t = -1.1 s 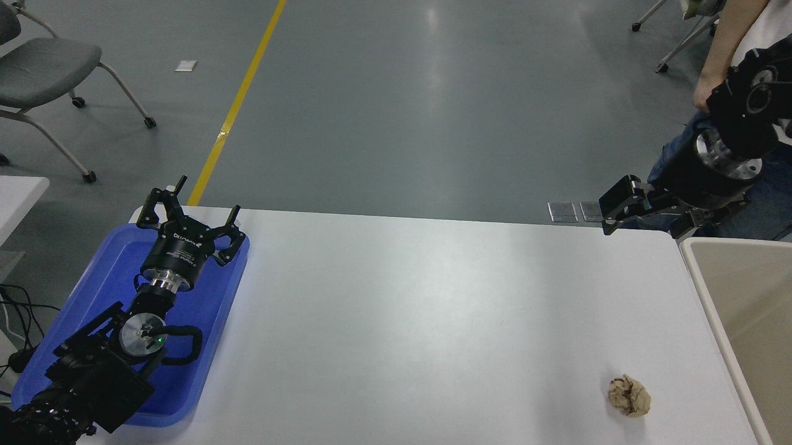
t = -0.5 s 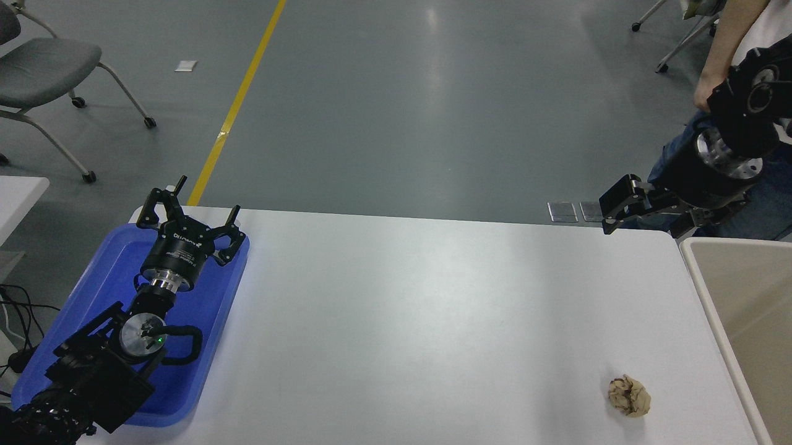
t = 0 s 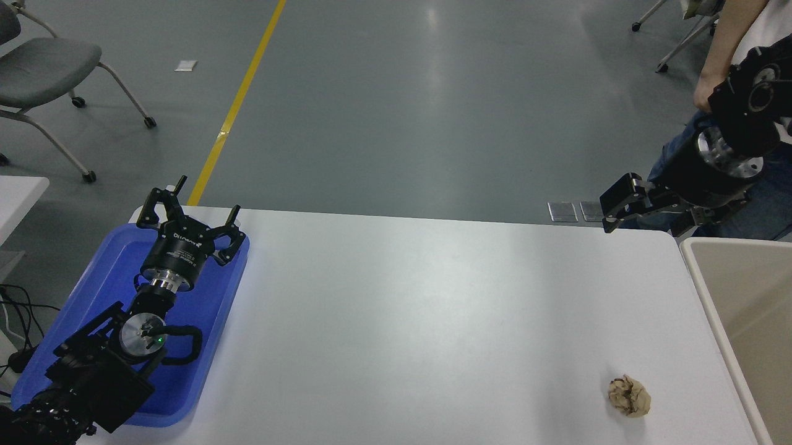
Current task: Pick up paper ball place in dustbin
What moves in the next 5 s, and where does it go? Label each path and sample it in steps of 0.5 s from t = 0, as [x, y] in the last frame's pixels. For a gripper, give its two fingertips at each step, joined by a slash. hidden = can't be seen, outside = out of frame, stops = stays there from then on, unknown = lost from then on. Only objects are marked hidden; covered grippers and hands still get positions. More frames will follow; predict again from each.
crumpled brown paper ball: [629, 396] [629, 396] [629, 396] [629, 396] [629, 396] [629, 396] [629, 396] [629, 396] [631, 395] [642, 366] [665, 292]
robot's right gripper: [610, 226]/[672, 230] [611, 220]/[673, 224] [618, 202]/[681, 210] [631, 229]/[692, 240] [646, 292]/[706, 301] [648, 342]/[706, 355] [630, 369]/[685, 386] [614, 384]/[668, 403] [626, 392]/[642, 397] [644, 385]/[644, 385] [666, 307]/[666, 307]

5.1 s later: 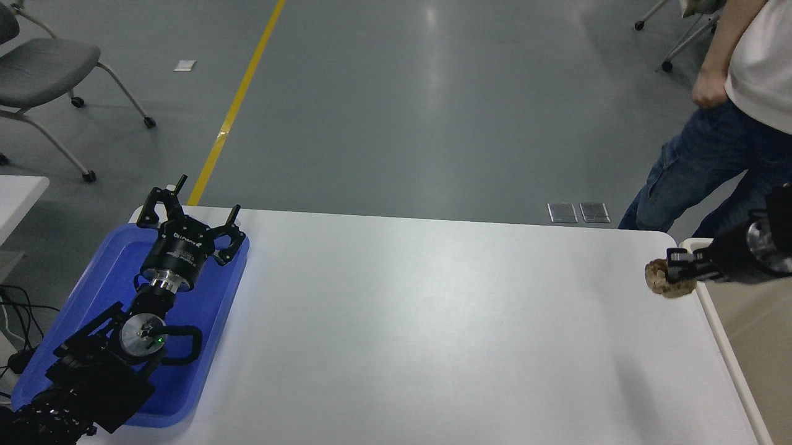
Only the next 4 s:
crumpled brown paper ball: [669, 277] [719, 222] [761, 178] hidden hidden hidden hidden hidden hidden
robot's right gripper: [672, 284]/[672, 284] [712, 200]/[712, 200] outside outside outside outside outside [727, 188]/[723, 234] [727, 113]/[676, 150]

